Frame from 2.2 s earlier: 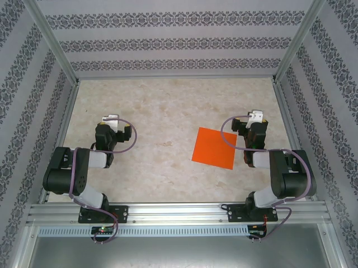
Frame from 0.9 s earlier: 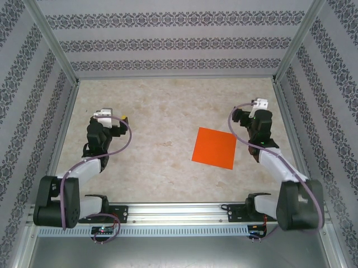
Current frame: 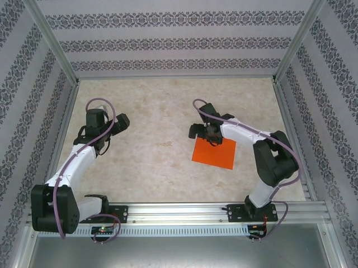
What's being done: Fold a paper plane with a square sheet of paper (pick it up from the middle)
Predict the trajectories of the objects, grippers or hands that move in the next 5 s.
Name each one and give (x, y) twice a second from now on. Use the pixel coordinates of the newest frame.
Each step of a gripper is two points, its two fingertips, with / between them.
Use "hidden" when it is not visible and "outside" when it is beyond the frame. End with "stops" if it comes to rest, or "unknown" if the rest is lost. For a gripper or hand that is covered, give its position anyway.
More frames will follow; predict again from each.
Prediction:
orange square paper sheet: (214, 148) (209, 147) (205, 147) (201, 147) (199, 147) stops
robot's left gripper: (109, 128)/(125, 120) (123, 132)/(138, 124) (134, 131)/(150, 126) (148, 131)/(165, 129) (145, 130)/(163, 128) (157, 136)/(174, 135) (160, 134)/(177, 133) (157, 134)/(174, 132) (153, 134)/(171, 131) stops
robot's right gripper: (193, 135)/(211, 139) (179, 144)/(197, 143) (188, 128)/(206, 129) (184, 136)/(201, 138) (171, 139)/(188, 137) (189, 135)/(208, 134) (194, 150)/(212, 152) (190, 146)/(209, 148) (188, 145)/(206, 142) stops

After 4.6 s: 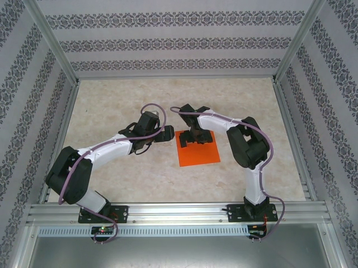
orange square paper sheet: (197, 147) (197, 147) (197, 146) (198, 145) (196, 140) (182, 137) (187, 143) (192, 145) stops
robot's right gripper: (186, 146)/(204, 143) (186, 146)/(203, 144) (187, 146)/(203, 144) (190, 145)/(201, 144) (191, 137)/(197, 137) (181, 132)/(186, 134) (186, 139)/(196, 144) (194, 140)/(207, 144) (194, 144)/(208, 147) stops

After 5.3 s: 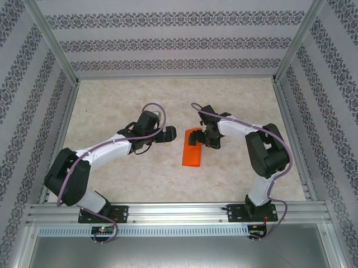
robot's left gripper: (155, 135)/(173, 133) (157, 135)/(172, 134) (174, 137)/(174, 137) (182, 144)/(182, 144) (185, 145)/(186, 145) stops
robot's right gripper: (192, 145)/(208, 148) (193, 145)/(208, 148) (193, 146)/(209, 148) (193, 146)/(209, 148) (193, 146)/(209, 148) (193, 146)/(209, 148) (194, 138)/(210, 142) (193, 140)/(194, 141) (195, 148)/(197, 148) (196, 147)/(198, 149) (195, 153)/(198, 154)

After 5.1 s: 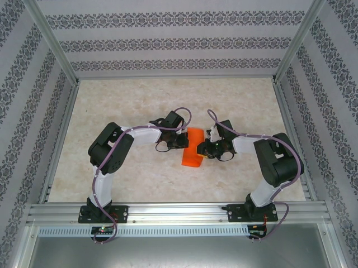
robot's right gripper: (195, 153)/(198, 154) (193, 157)/(195, 158) (193, 156)/(196, 157) (194, 162)/(196, 163) (194, 166)/(196, 167) (195, 166)/(197, 167) (196, 151)/(198, 152) (197, 155)/(200, 156) (196, 146)/(199, 147) (197, 144)/(199, 145) (196, 143)/(199, 144)

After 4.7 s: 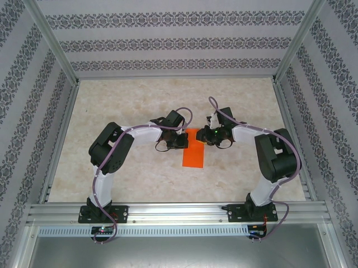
robot's right gripper: (195, 139)/(198, 140) (196, 142)/(199, 143) (196, 138)/(199, 140) (196, 133)/(198, 135) (197, 135)/(200, 137) (197, 132)/(200, 134) (197, 129)/(200, 131) (198, 131)/(201, 132) (198, 126)/(201, 128) (199, 132)/(202, 134) (199, 132)/(202, 134)

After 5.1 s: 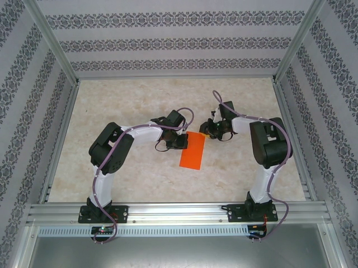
robot's left gripper: (185, 148)/(185, 148) (185, 148)/(185, 148) (185, 148)/(185, 148) (184, 148)/(184, 148) (183, 149)/(183, 149) (178, 148)/(179, 148) (175, 145)/(176, 144) (170, 144)/(172, 144) (165, 143)/(167, 142) (159, 142)/(161, 141) (160, 143)/(162, 141)
robot's right gripper: (199, 132)/(202, 134) (196, 139)/(199, 141) (194, 147)/(198, 149) (192, 159)/(196, 161) (194, 166)/(197, 167) (197, 146)/(203, 148) (192, 146)/(197, 149) (192, 141)/(199, 142) (187, 161)/(195, 156) (183, 167)/(186, 157) (183, 172)/(185, 161)

